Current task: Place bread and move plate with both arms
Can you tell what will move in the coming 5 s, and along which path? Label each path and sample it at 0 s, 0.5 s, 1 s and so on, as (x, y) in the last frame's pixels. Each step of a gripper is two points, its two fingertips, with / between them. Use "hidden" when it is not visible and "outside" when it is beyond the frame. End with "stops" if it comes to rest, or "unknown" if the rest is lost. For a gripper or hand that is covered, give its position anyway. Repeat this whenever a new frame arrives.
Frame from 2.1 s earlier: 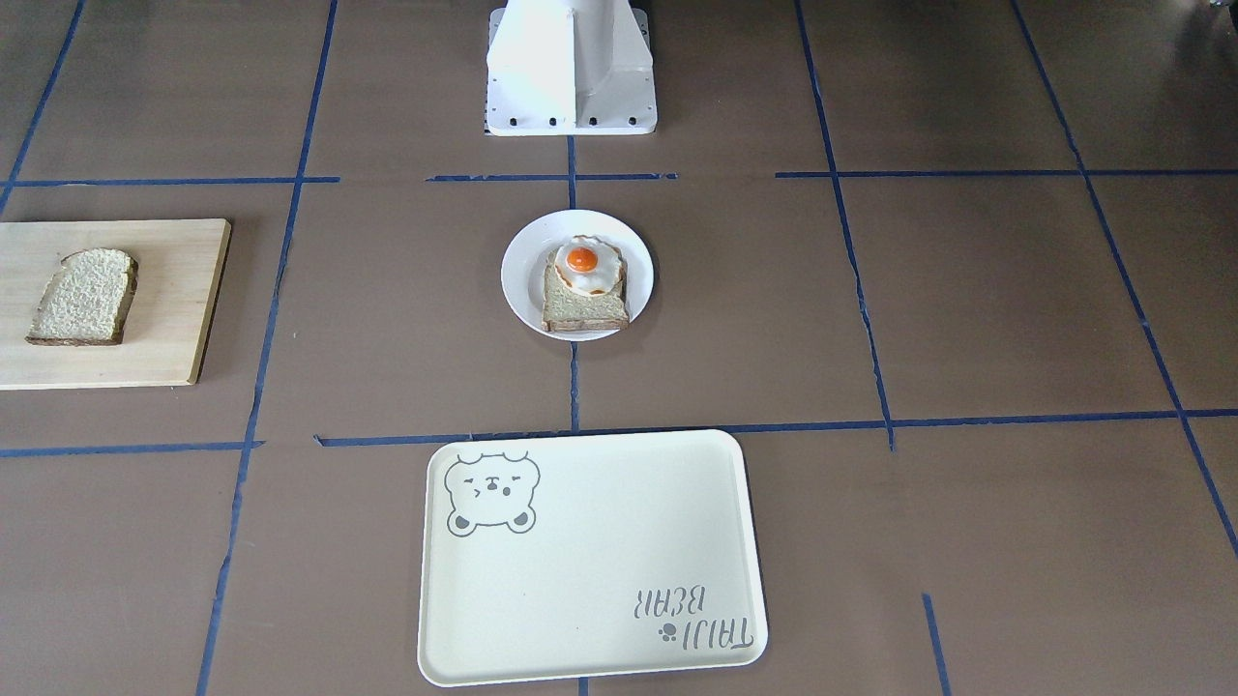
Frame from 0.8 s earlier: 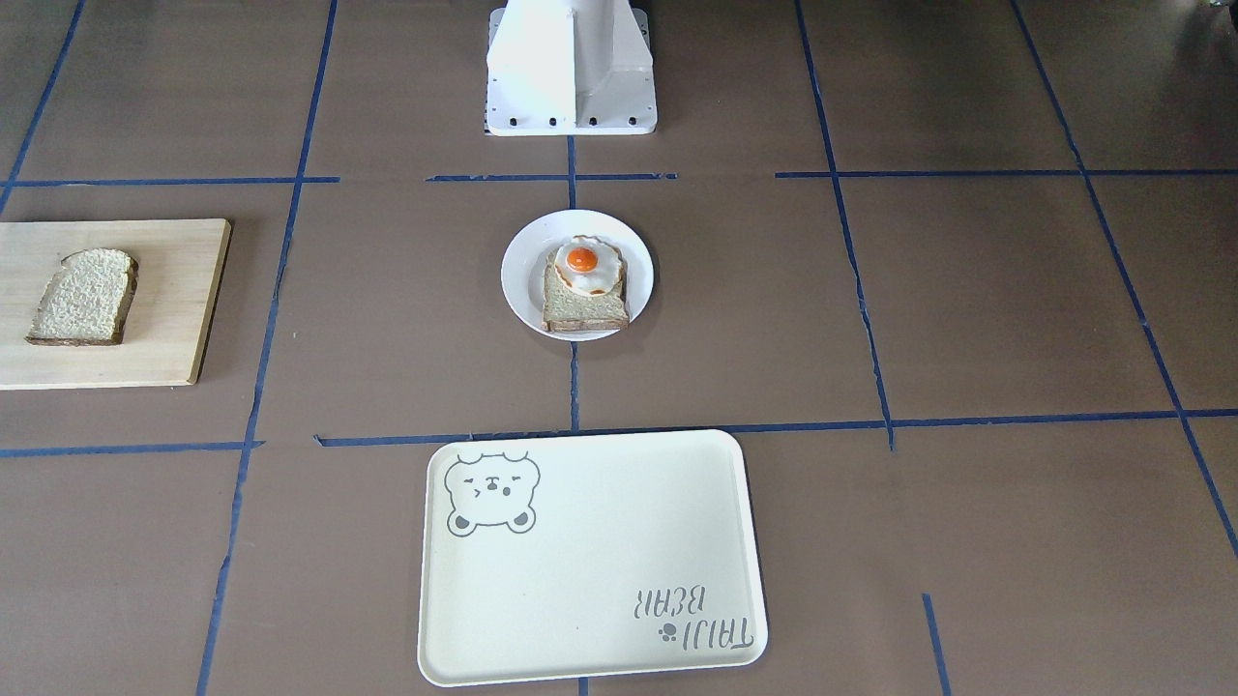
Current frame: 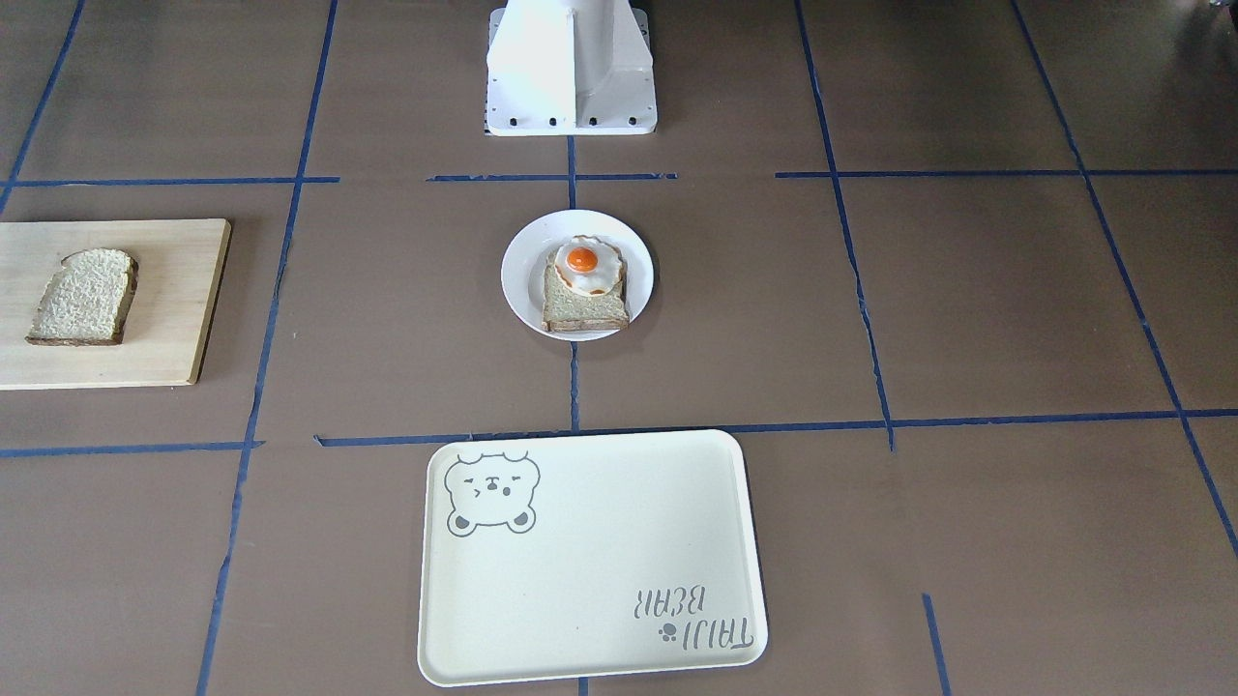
robot's right gripper: outside outside (14, 290)/outside (65, 290)/outside (67, 295)/(10, 297) (65, 297)/(20, 298) (64, 298)/(23, 298) (67, 297)/(26, 297) (64, 297)/(31, 297) (51, 297)/(46, 297) (48, 290)/(44, 290)

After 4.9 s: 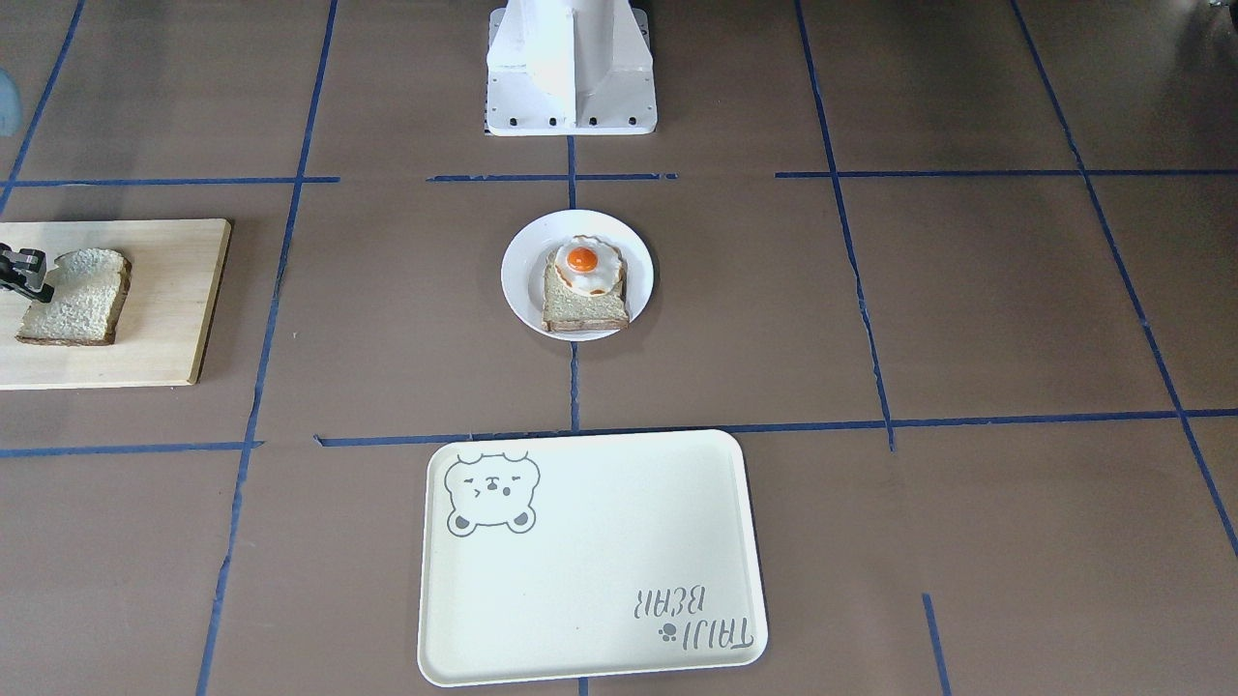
seeded bread slice: (77, 296) (74, 286) (85, 277) (324, 279) (487, 264) (579, 250) (583, 258) stops
robot's left gripper: outside outside outside outside outside outside outside outside outside (1142, 318)/(1083, 308) (988, 307)/(945, 299)
robot's right gripper: (51, 294)/(47, 295) (22, 273)/(18, 273) (41, 264)/(39, 265) (269, 273)/(267, 274) (500, 239)/(497, 240) (561, 233)/(558, 233) (555, 248)/(553, 248) (563, 254)/(534, 262) (529, 271)/(465, 285) (377, 314)/(293, 324) (180, 320)/(81, 340)

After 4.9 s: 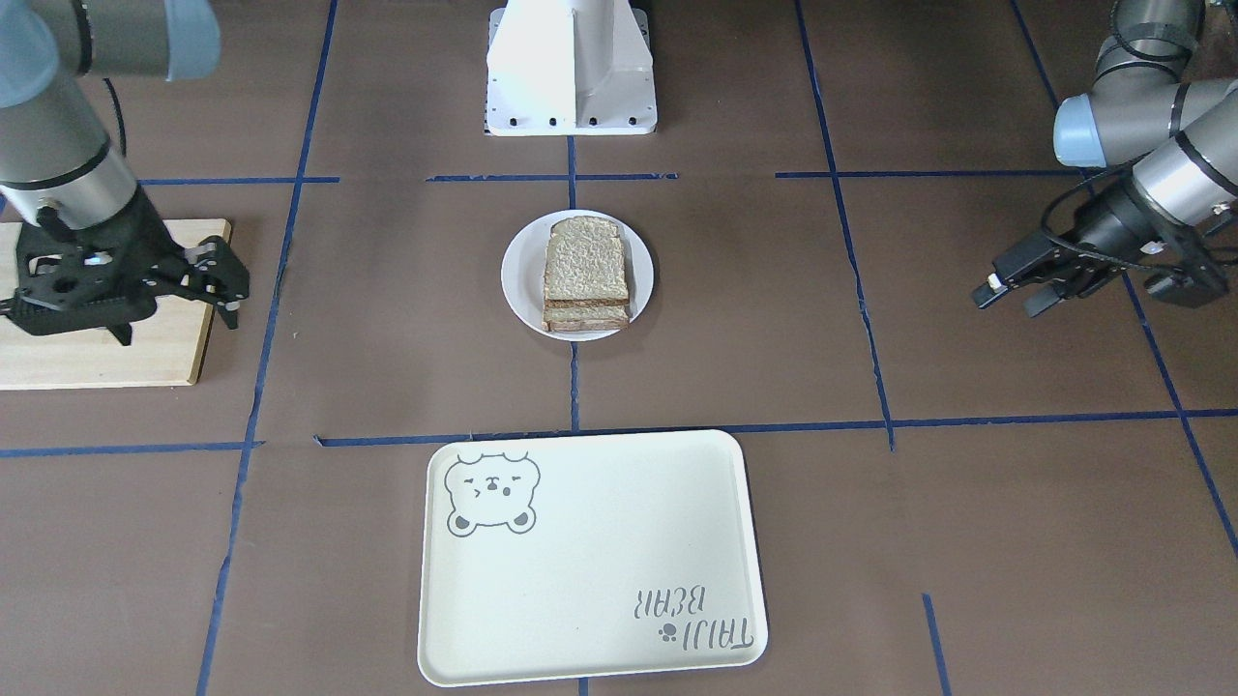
seeded bread slice: (586, 261) (586, 261) (586, 261) (586, 261) (586, 261) (586, 261) (584, 261) (582, 261) (571, 264) (561, 266) (558, 343)
round white plate: (576, 275) (576, 275) (576, 275) (576, 275) (576, 275) (576, 275) (576, 275) (574, 274) (567, 271) (560, 267) (556, 341)
seeded bread slice: (586, 290) (586, 290) (586, 290) (586, 290) (586, 290) (586, 290) (585, 290) (584, 290) (576, 288) (568, 286) (569, 361)
robot's left gripper: (1026, 312)/(979, 303) (901, 295)/(868, 288) (786, 271)/(762, 266) (694, 253)/(679, 251) (661, 264)/(647, 262) (654, 271)/(640, 270) (645, 270)/(631, 269) (635, 268)/(622, 267) (627, 262)/(621, 262) (611, 242)/(609, 241) (604, 258)/(602, 257)
robot's right gripper: (236, 321)/(140, 338) (74, 309)/outside outside outside outside outside outside outside outside outside outside

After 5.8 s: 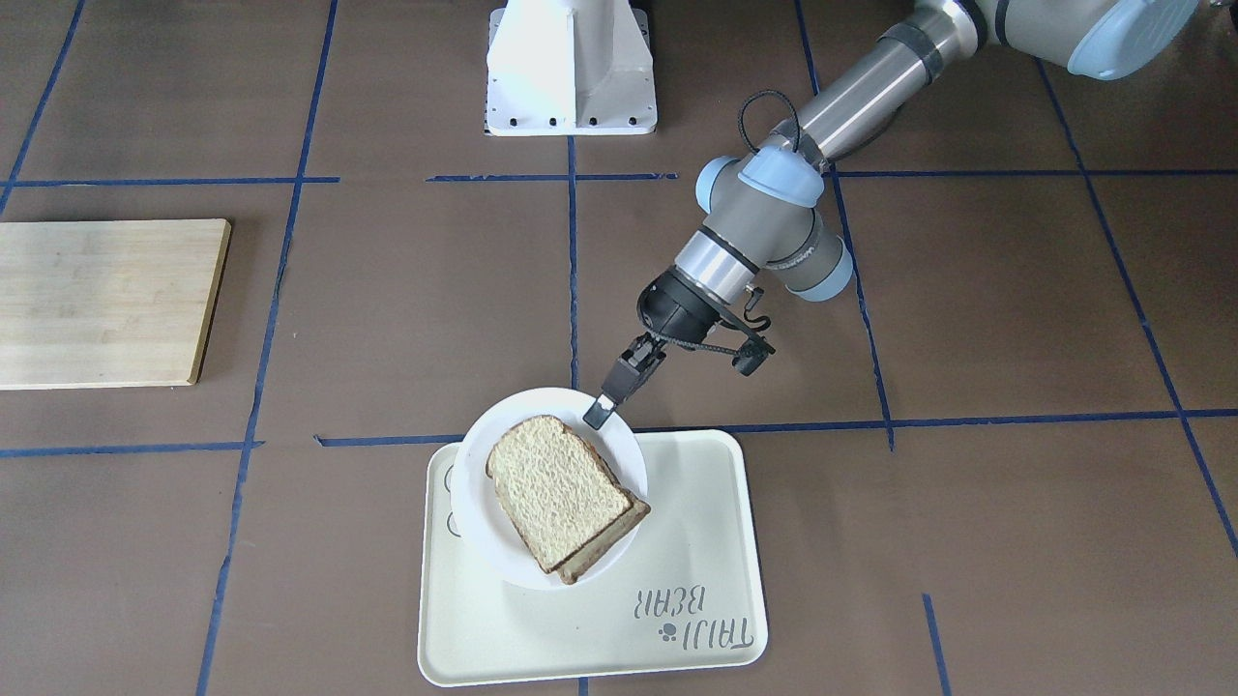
seeded bread slice: (557, 491) (567, 513) (576, 535) (586, 558) stops
round white plate: (549, 487) (563, 509) (576, 530) (589, 552) stops
seeded bread slice: (575, 508) (586, 529) (597, 549) (609, 569) stops
robot's left gripper: (590, 419)/(589, 419) (610, 493)/(609, 494) (619, 490)/(614, 496) (668, 436)/(643, 457) (775, 395)/(723, 415) (980, 355)/(901, 371) (1230, 329)/(1136, 328) outside outside outside outside

